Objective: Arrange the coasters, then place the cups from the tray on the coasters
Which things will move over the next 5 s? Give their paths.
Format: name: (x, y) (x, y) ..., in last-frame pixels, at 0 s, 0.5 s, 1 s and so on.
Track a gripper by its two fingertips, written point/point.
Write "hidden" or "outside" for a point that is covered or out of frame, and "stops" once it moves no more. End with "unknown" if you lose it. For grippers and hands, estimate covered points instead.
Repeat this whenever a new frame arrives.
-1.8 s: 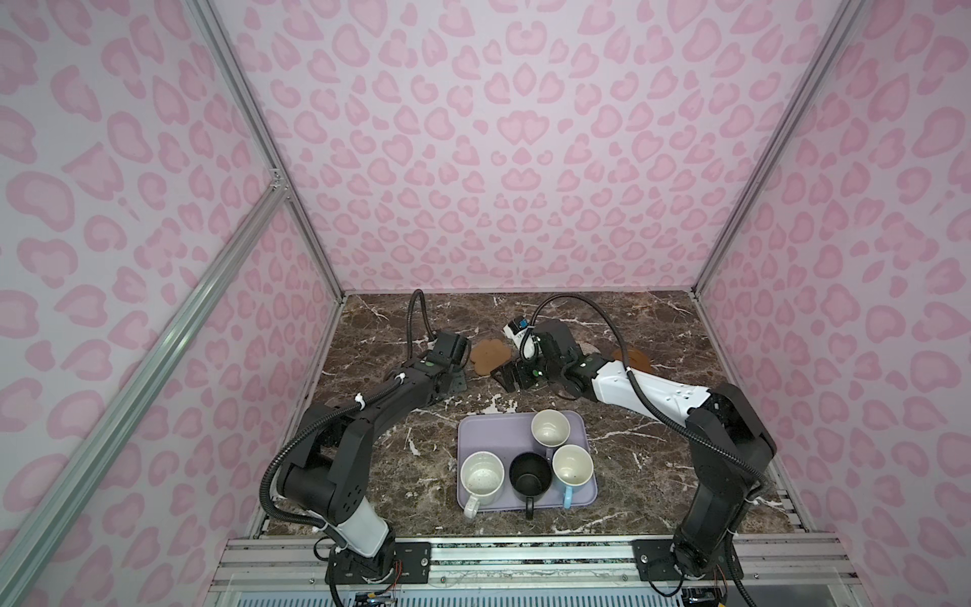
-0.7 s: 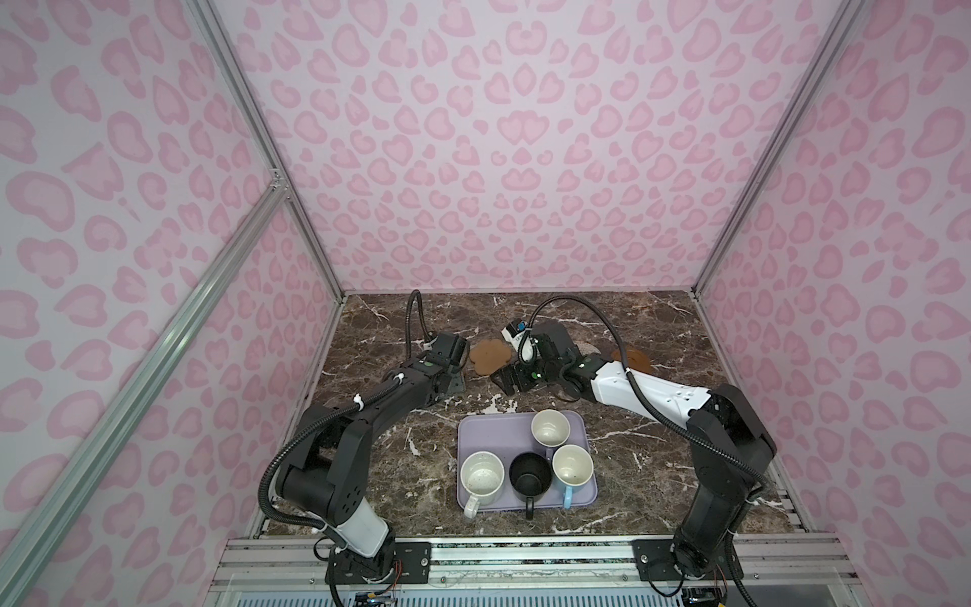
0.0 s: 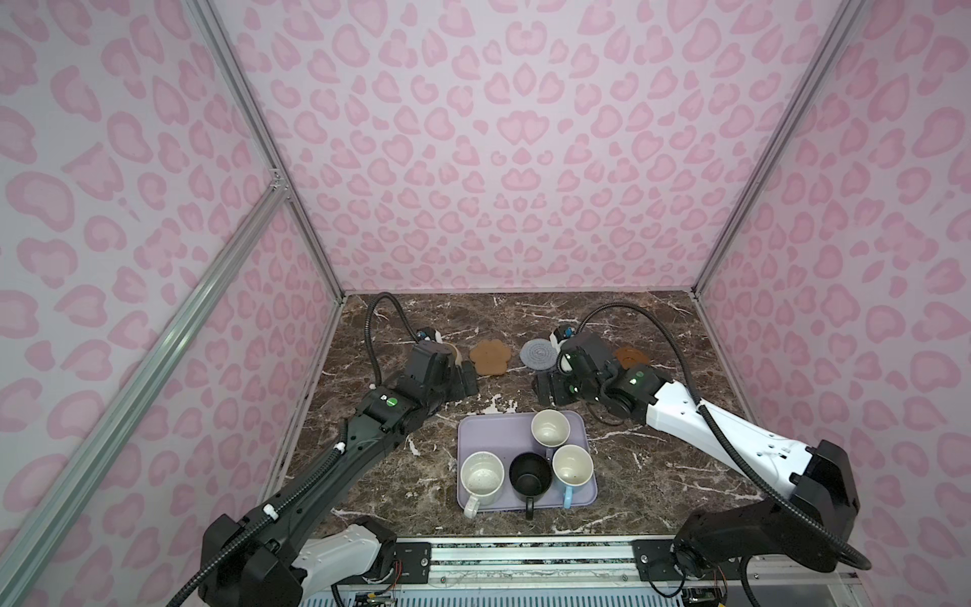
lavender mug with white inside: (549, 432) (549, 432) (548, 430) (545, 424) (543, 421) (543, 418) (539, 402) (517, 361) (493, 344) hidden hidden
robot's left gripper: (437, 379)/(475, 371) (481, 407)/(518, 407) (485, 413)/(522, 413) (485, 413)/(522, 413) (487, 411)/(524, 411) (485, 410)/(521, 410) (483, 402)/(519, 398) (455, 374)/(487, 361) (438, 371)/(468, 355) stops
robot's right gripper: (532, 386)/(570, 376) (544, 441)/(582, 427) (536, 446)/(570, 433) (541, 440)/(565, 431) (546, 440)/(563, 433) (553, 436)/(557, 435) (549, 425)/(553, 423) (524, 381)/(529, 380) (498, 358)/(502, 357) stops

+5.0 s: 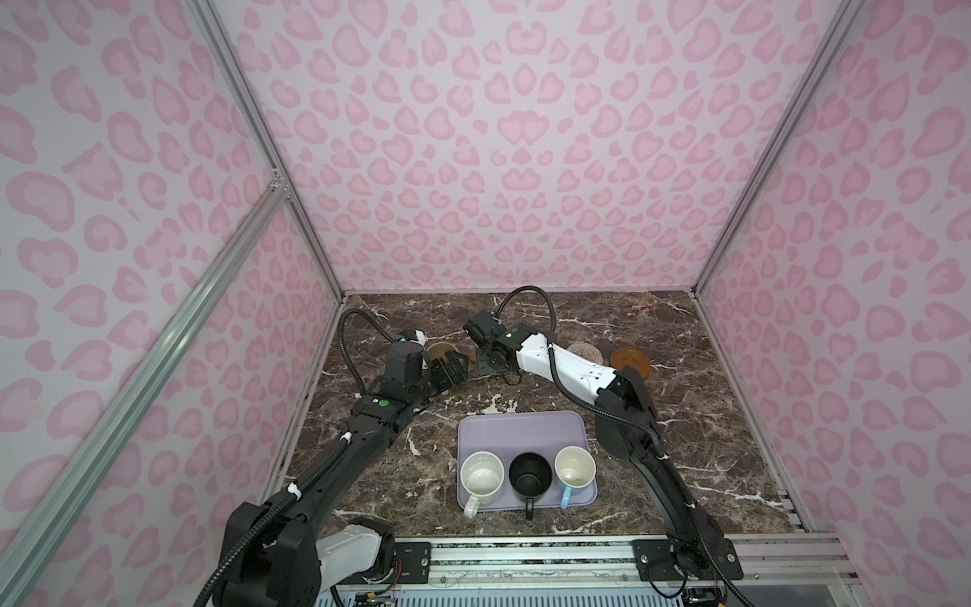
robot's left gripper: (439, 374)/(467, 358) (438, 374)/(466, 358) (434, 375)/(463, 359) (441, 398)/(476, 388) (444, 448)/(485, 447) (446, 479)/(488, 486) (444, 489)/(486, 498) (446, 478)/(489, 486) (443, 499)/(482, 510) (463, 495)/(478, 499) (464, 490)/(471, 492)
robot's right gripper: (492, 362)/(496, 362) (485, 364)/(497, 363) (483, 364)/(506, 361) (501, 381)/(536, 373) (529, 429)/(558, 410) (538, 433)/(568, 413) (535, 433)/(566, 414) (535, 431)/(565, 413) (534, 430)/(565, 411) (532, 429)/(562, 411) (526, 428)/(554, 410)

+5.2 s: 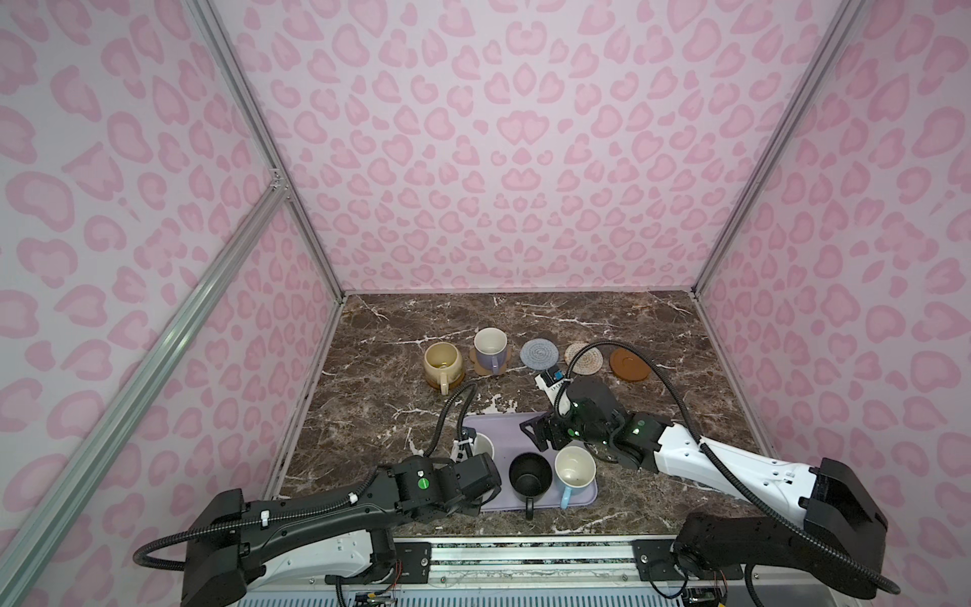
white mug: (475, 457) (485, 414) (511, 369) hidden hidden hidden hidden hidden hidden (540, 343) (540, 343)
robot's left gripper: (465, 486)/(472, 487) (478, 443)/(487, 445) (502, 398)/(510, 399) (532, 362)/(539, 364) (540, 356)/(546, 357) (537, 356)/(544, 356) (536, 358)/(543, 358) (537, 357)/(546, 358) (534, 358)/(551, 359) (521, 355)/(556, 356) (494, 381)/(534, 382)
robot's right gripper: (521, 427)/(548, 409) (516, 411)/(540, 395) (551, 371)/(579, 366) (575, 360)/(605, 361) (574, 362)/(604, 364) (572, 364)/(602, 366) (572, 364)/(602, 366) (573, 363)/(603, 365) (574, 362)/(603, 364) (575, 367)/(606, 368) (559, 416)/(595, 408)

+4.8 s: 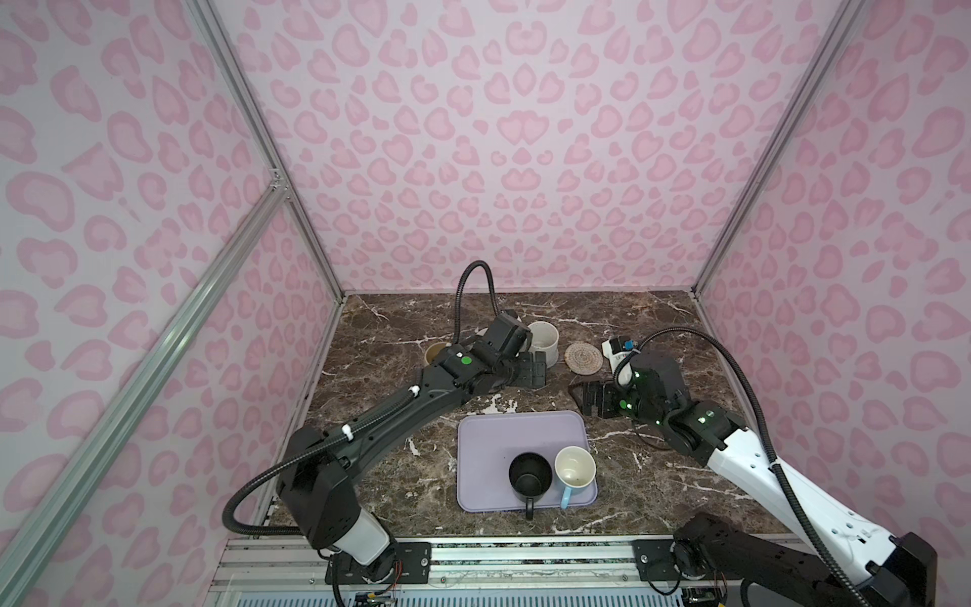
black mug: (529, 478) (529, 478) (529, 478) (528, 477) (526, 470) (523, 461) (519, 456) (517, 447) (519, 429) (546, 394) (567, 369)
robot's left gripper: (505, 367)/(545, 367) (482, 404)/(520, 405) (476, 428)/(513, 430) (472, 436)/(508, 437) (466, 438)/(502, 438) (460, 443)/(496, 440) (459, 442)/(495, 440) (459, 442)/(495, 439) (460, 427)/(495, 423) (472, 400)/(506, 397) (503, 373)/(538, 368)
robot's right gripper: (569, 389)/(603, 385) (547, 456)/(582, 439) (531, 500)/(561, 481) (520, 510)/(545, 495) (526, 495)/(544, 487) (524, 484)/(538, 478) (526, 482)/(534, 478) (523, 476)/(528, 473) (525, 455)/(530, 453) (544, 421)/(549, 419) (574, 394)/(579, 393)

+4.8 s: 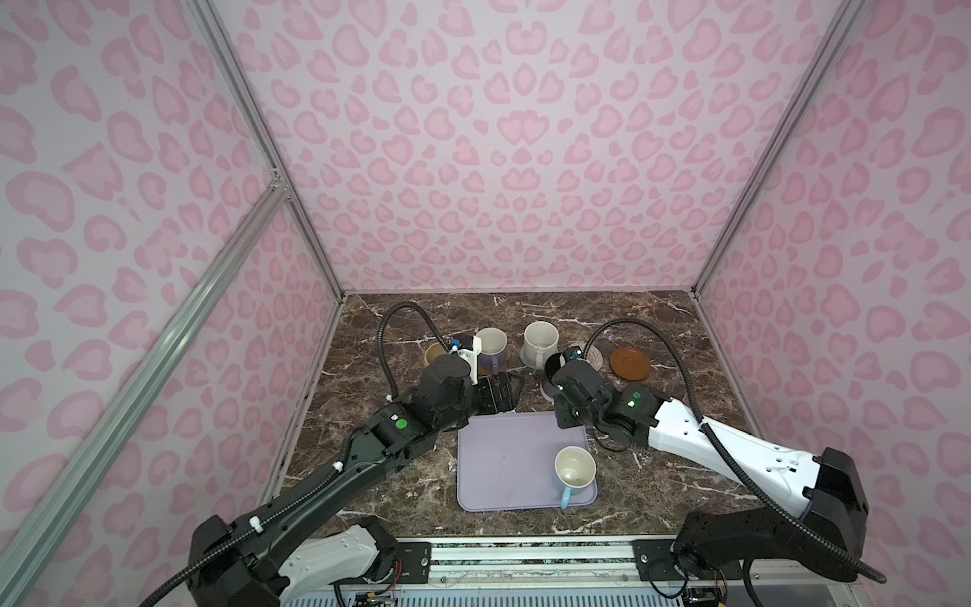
black mug: (563, 373) (573, 363) (582, 353) (592, 343) stops
robot's left gripper: (490, 385)/(524, 380) (521, 364)/(556, 359) (537, 352)/(571, 346) (536, 352)/(571, 345) (537, 353)/(571, 346) (537, 353)/(571, 346) (533, 356)/(567, 349) (518, 374)/(552, 368) (512, 405)/(545, 403) (502, 426)/(536, 425) (501, 438)/(534, 434)
robot's right gripper: (562, 402)/(567, 401) (586, 384)/(591, 384) (590, 369)/(595, 369) (588, 361)/(593, 361) (586, 364)/(591, 364) (582, 363)/(594, 363) (575, 357)/(612, 359) (583, 384)/(622, 383) (577, 455)/(617, 444) (566, 494)/(606, 479) (556, 494)/(594, 482)

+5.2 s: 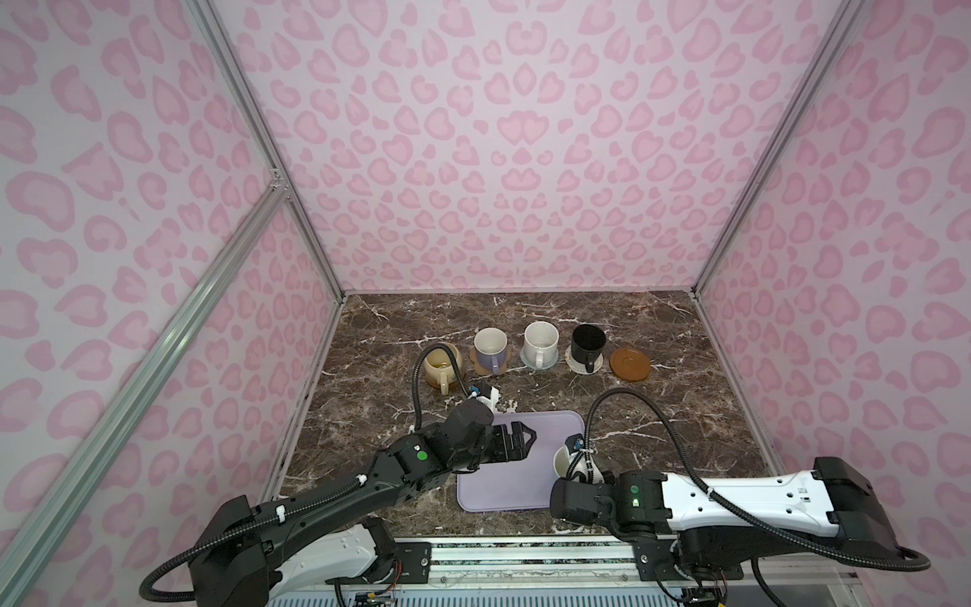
light blue mug with cream inside: (573, 469) (573, 463) (570, 458) (573, 453) (587, 435) (616, 408) (633, 381) (640, 354) stops
robot's left gripper: (501, 439)/(535, 435) (508, 440)/(540, 437) (507, 440)/(540, 437) (507, 439)/(539, 436) (512, 427)/(544, 424) (536, 399)/(571, 399) (561, 372)/(596, 371) (563, 361)/(598, 359) stops
robot's right gripper: (559, 494)/(591, 483) (572, 488)/(587, 483) (573, 486)/(579, 484) (577, 481)/(582, 479) (586, 464)/(591, 463) (617, 432)/(623, 432) (632, 403)/(637, 403) (634, 371)/(639, 372) stops

